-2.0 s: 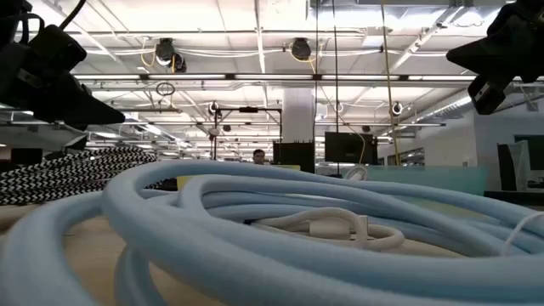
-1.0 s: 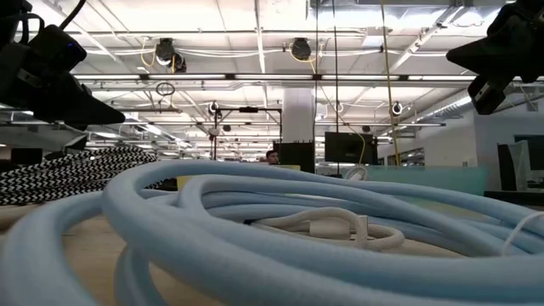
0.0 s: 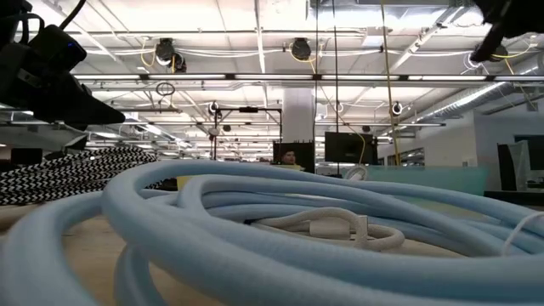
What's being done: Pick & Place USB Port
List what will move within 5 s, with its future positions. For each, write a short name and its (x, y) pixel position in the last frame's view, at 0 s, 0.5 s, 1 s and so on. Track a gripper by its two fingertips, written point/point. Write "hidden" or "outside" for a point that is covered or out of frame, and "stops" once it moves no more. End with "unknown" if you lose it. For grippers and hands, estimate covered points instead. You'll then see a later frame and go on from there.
robot's left gripper: (124, 119)/(123, 119) (124, 119)/(123, 119) (136, 108)/(136, 108) (115, 25)/(114, 22) outside (145, 34)/(146, 33) (162, 37)/(162, 36) (160, 45)/(160, 44) (154, 56)/(154, 55) stops
robot's right gripper: outside outside outside outside outside outside outside (315, 20)/(315, 20) outside outside (318, 19)/(314, 27)

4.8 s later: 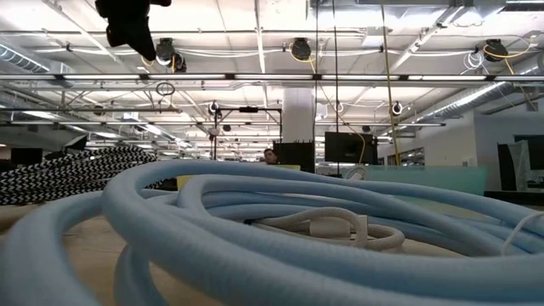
small white coiled cable: (354, 178) (354, 178) (354, 178) (354, 178) hidden (350, 165) (365, 96) (427, 138) (413, 153) (406, 154) hidden
robot's right gripper: outside (365, 82)/(351, 89) (344, 120)/(330, 121) (337, 171)/(324, 167) (338, 184)/(328, 180) (333, 172)/(332, 171) (345, 71)/(345, 71) (418, 143)/(418, 143) (409, 152)/(409, 152) (405, 152)/(404, 150) (402, 148)/(400, 142)

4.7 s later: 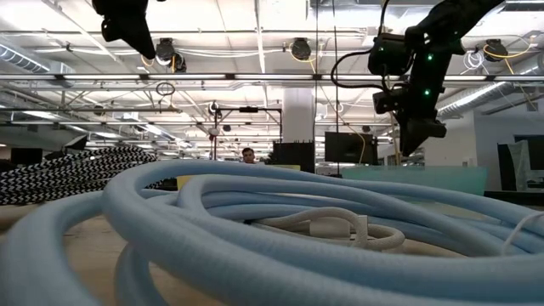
robot's left gripper: (154, 59)/(154, 57) (154, 59)/(154, 58) (149, 71)/(149, 70) (149, 94)/(149, 92) (142, 90)/(142, 89) stops
robot's right gripper: (405, 153)/(404, 149) (377, 122)/(379, 117) outside (347, 118)/(344, 120) (336, 168)/(336, 166) (347, 199)/(347, 197) (332, 139)/(332, 139) (355, 163)/(358, 164) (362, 183)/(370, 185) (355, 178)/(356, 179) (273, 92)/(275, 93)

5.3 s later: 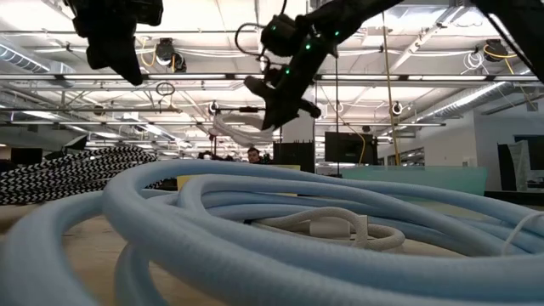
thick white coiled cable: (244, 129) (252, 144) (254, 163) (250, 166) (252, 173) hidden hidden hidden hidden hidden hidden
robot's left gripper: (139, 84)/(139, 82) (130, 76)/(130, 74) (130, 75)/(130, 73) (130, 75)/(131, 73) (132, 76)/(132, 74) (150, 80)/(151, 78) (171, 55)/(169, 52) (229, 125)/(217, 120) (232, 147)/(214, 151) (230, 185)/(212, 190) (220, 199)/(220, 199)
robot's right gripper: (265, 128)/(266, 129) (274, 139)/(275, 139) (270, 157)/(271, 157) (268, 159)/(268, 159) (260, 153)/(270, 155) (256, 24)/(260, 38) outside (373, 8)/(378, 23) (385, 2)/(389, 20) (390, 2)/(394, 20) (383, 2)/(388, 19)

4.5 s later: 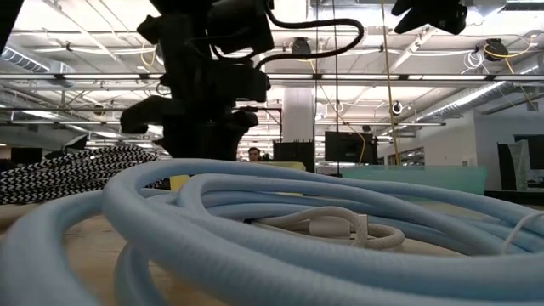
small grey coiled cable: hidden hidden hidden hidden hidden hidden hidden hidden hidden (334, 171) (379, 165)
robot's left gripper: (230, 185)/(212, 190) (220, 199)/(220, 199) (275, 41)/(275, 40) (280, 4)/(280, 4) (273, 18)/(273, 18) (259, 26)/(259, 26) (240, 24)/(240, 24) (236, 20)/(236, 19) (231, 13)/(231, 13) (232, 16)/(232, 16) (234, 18)/(234, 18)
robot's right gripper: (390, 2)/(394, 20) (383, 2)/(388, 19) outside/(357, 3) outside (359, 67)/(365, 78) (365, 135)/(357, 131) (339, 157)/(328, 153) (347, 172)/(334, 169) (336, 198)/(323, 193) (331, 160)/(330, 159) (401, 113)/(400, 112)

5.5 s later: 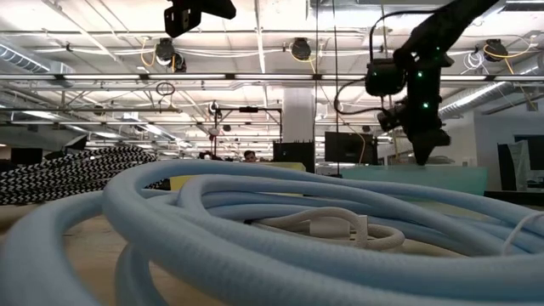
lavender coiled cable: hidden hidden hidden hidden hidden hidden hidden (233, 122) (251, 113) (252, 141) hidden
robot's left gripper: (232, 13)/(232, 13) (233, 17)/(233, 16) (236, 23)/(236, 23) (208, 40)/(208, 40) (158, 111)/(156, 107) (203, 145)/(175, 142) (160, 221)/(130, 227) (199, 136)/(199, 136) (265, 75)/(265, 74) (263, 126)/(263, 125) (237, 161)/(237, 160)
robot's right gripper: (424, 162)/(423, 162) (416, 163)/(412, 156) (383, 113)/(386, 108) (393, 26)/(392, 43) (371, 37)/(373, 56) (353, 24)/(356, 41) (360, 17)/(362, 33) (356, 15)/(358, 28) (341, 9)/(343, 21) outside/(341, 12) (339, 0)/(341, 13)

